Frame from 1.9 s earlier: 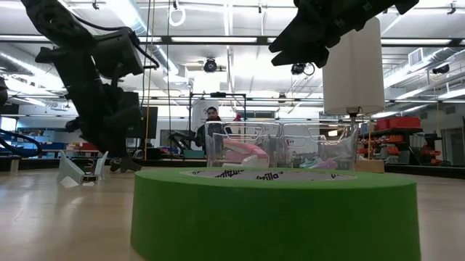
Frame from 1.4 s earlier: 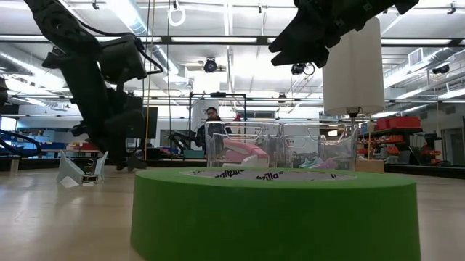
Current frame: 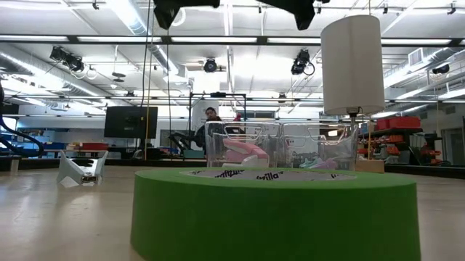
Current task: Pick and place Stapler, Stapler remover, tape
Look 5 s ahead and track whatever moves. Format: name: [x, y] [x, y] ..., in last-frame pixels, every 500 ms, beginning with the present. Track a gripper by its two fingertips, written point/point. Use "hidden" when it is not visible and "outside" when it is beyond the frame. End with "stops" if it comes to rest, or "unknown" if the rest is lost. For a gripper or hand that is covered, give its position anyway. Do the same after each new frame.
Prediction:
dark staple remover: hidden hidden hidden hidden hidden hidden hidden [292, 87] [299, 115] [305, 138] [310, 153]
robot's left gripper: outside outside outside outside outside outside [194, 34]/[193, 22] [197, 29]/[197, 18] [197, 30]/[197, 18] [197, 30]/[197, 19] [192, 34]/[190, 21]
robot's right gripper: outside outside outside outside outside outside [275, 31]/[276, 34] [296, 78]/[298, 79] [302, 105]/[304, 105] [296, 106]/[307, 106] [274, 89]/[282, 95]

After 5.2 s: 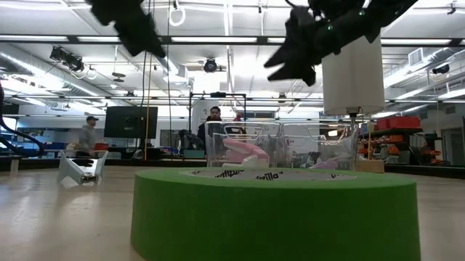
light blue staple remover: [81, 169] [81, 169] [81, 169] [86, 169] [93, 170] [78, 169] [71, 172] stops
robot's left gripper: [167, 52]/[162, 40] [122, 100]/[115, 94] [110, 135]/[103, 132] [110, 160]/[102, 160] [118, 163]/[113, 162] [113, 165]/[113, 165] [118, 162]/[118, 161] [116, 107]/[114, 101] [69, 121]/[62, 106] [68, 156]/[61, 152] [86, 155]/[87, 153]
robot's right gripper: [265, 69]/[269, 80] outside outside outside outside outside outside outside stops

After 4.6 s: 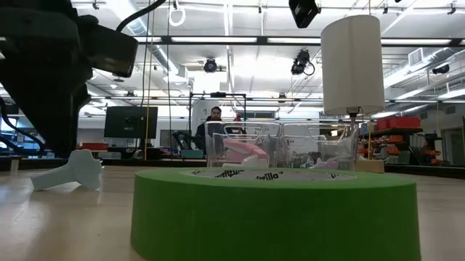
light blue staple remover: [71, 172] [67, 172] [63, 171] [79, 154] [154, 84] [223, 22] [241, 9] [248, 2] [245, 1] [243, 0] [263, 23]
robot's left gripper: [74, 157]/[68, 154] [85, 155]/[87, 153] [84, 172]/[85, 174] [93, 170]/[93, 170] [181, 79]/[182, 79] [228, 9]/[231, 9] [240, 6]/[242, 5] outside outside outside outside
robot's right gripper: outside outside outside outside outside outside outside/[260, 4] outside/[246, 7] outside outside [248, 15]/[248, 15]

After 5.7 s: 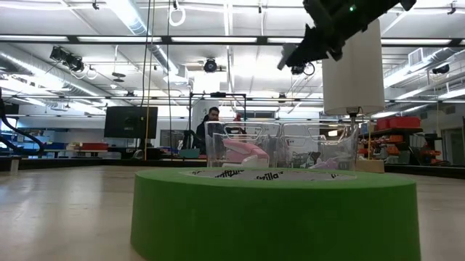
light blue staple remover: [291, 54] [308, 80] [312, 89] [307, 125] [302, 160] stops
robot's left gripper: outside outside outside outside outside [202, 50]/[205, 50] [217, 131]/[220, 131] [205, 124]/[205, 115] [214, 120]/[215, 111] [229, 147]/[233, 142] [230, 138]/[244, 118]
robot's right gripper: [286, 64]/[286, 64] [302, 87]/[302, 87] [308, 96]/[308, 96] [307, 96]/[312, 97] [291, 85]/[297, 90] [283, 62]/[285, 71] [283, 44]/[284, 54] [283, 50]/[285, 59] [275, 58]/[277, 66] [276, 54]/[278, 62] [277, 55]/[277, 62]

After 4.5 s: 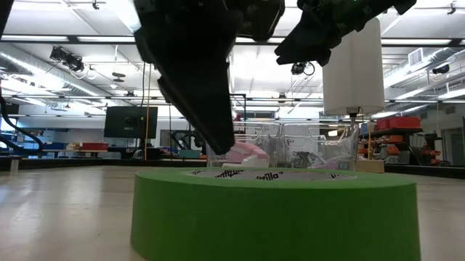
green tape roll: [275, 217] [275, 217] [274, 218] [267, 212] [190, 122] [113, 31] hidden hidden hidden hidden hidden
robot's left gripper: [229, 147]/[232, 142] [230, 139]/[246, 118] [207, 164]/[232, 149] [212, 208]/[229, 209] [210, 201]/[214, 202] [137, 72]/[133, 64] outside outside outside outside outside
robot's right gripper: [276, 54]/[278, 62] [277, 55]/[277, 62] [272, 46]/[272, 53] [273, 48]/[274, 56] [273, 49]/[274, 56] [275, 52]/[276, 60] stops

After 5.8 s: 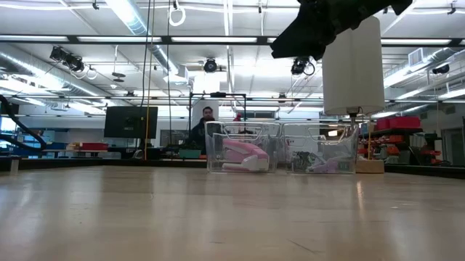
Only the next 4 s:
robot's left gripper: outside [190, 29]/[205, 31] [280, 39]/[296, 23] [268, 30]/[281, 13] outside outside [156, 86]/[157, 73] [127, 81]/[124, 66] [124, 39]/[117, 19]
robot's right gripper: [272, 49]/[273, 56] outside/[258, 2] outside outside [357, 9]/[347, 22] [366, 52]/[359, 61] [365, 46]/[359, 55] [360, 64]/[356, 69] [364, 69]/[357, 74]

